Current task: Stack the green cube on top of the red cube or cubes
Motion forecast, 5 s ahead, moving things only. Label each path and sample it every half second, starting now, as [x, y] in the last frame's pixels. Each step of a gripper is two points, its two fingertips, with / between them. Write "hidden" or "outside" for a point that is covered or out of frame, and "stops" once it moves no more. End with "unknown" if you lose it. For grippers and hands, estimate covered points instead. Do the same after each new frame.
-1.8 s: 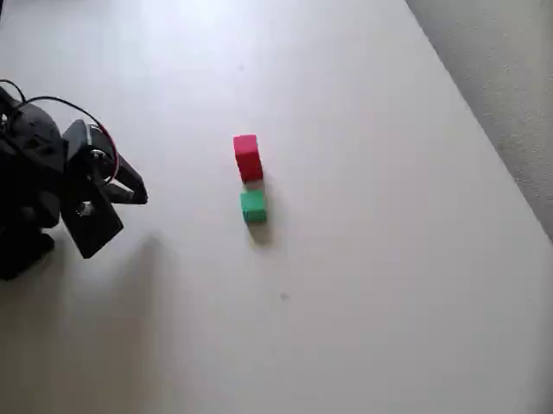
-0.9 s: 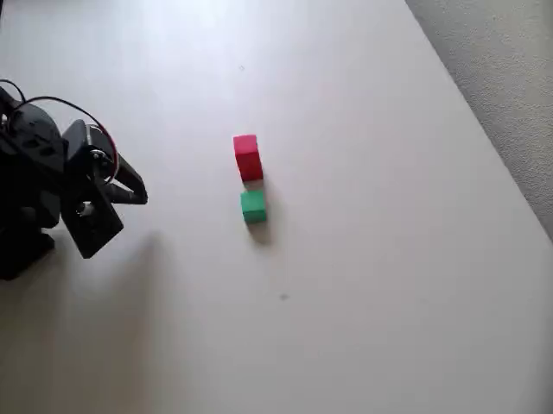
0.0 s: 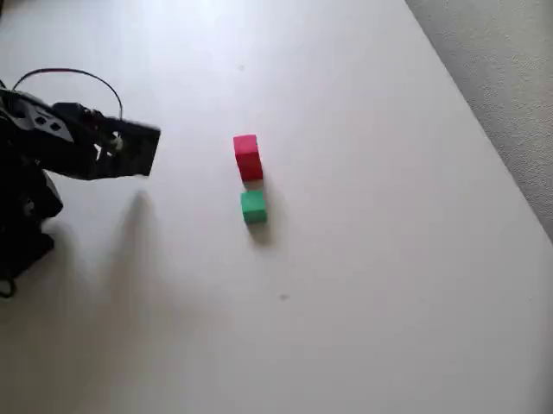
green cube: [253, 207] [253, 207] [253, 207] [253, 207] [253, 207] [250, 207] [246, 179] [242, 144] [236, 117] [240, 117] [241, 127]
black robot gripper: [145, 171]/[142, 173] [166, 134]/[151, 154] [235, 153]/[198, 166] [258, 186]/[220, 196] [270, 204]/[233, 211] [266, 210]/[237, 214] [263, 183]/[234, 187] [259, 148]/[229, 153] [252, 119]/[224, 125] [255, 119]/[228, 125] [256, 128]/[229, 134]

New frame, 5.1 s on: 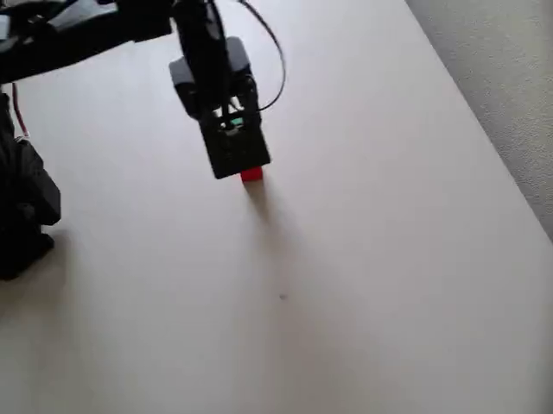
green cube: [240, 131] [239, 133] [240, 133] [241, 135] [237, 135] [232, 135] [229, 137] [221, 139] [224, 144] [228, 147] [228, 147]
red cube: [251, 166] [251, 166] [251, 166] [251, 166] hidden hidden hidden [244, 166] [237, 166] stops
black robot gripper: [255, 132]/[228, 138] [254, 134]/[226, 140] [256, 134]/[228, 140] [257, 135]/[229, 141] [254, 139]/[226, 144] [252, 142]/[222, 147] [252, 145]/[219, 150] [266, 140]/[219, 147] [238, 86]/[189, 99] [196, 73]/[159, 88] [158, 138]/[142, 145]

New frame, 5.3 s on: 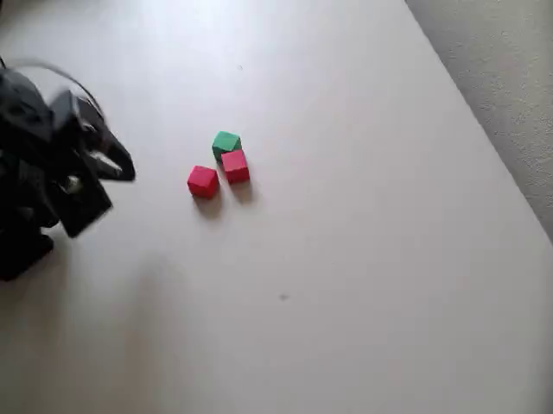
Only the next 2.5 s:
black robot gripper: [135, 177]/[131, 179] [148, 179]/[137, 187] [161, 181]/[143, 195] stops

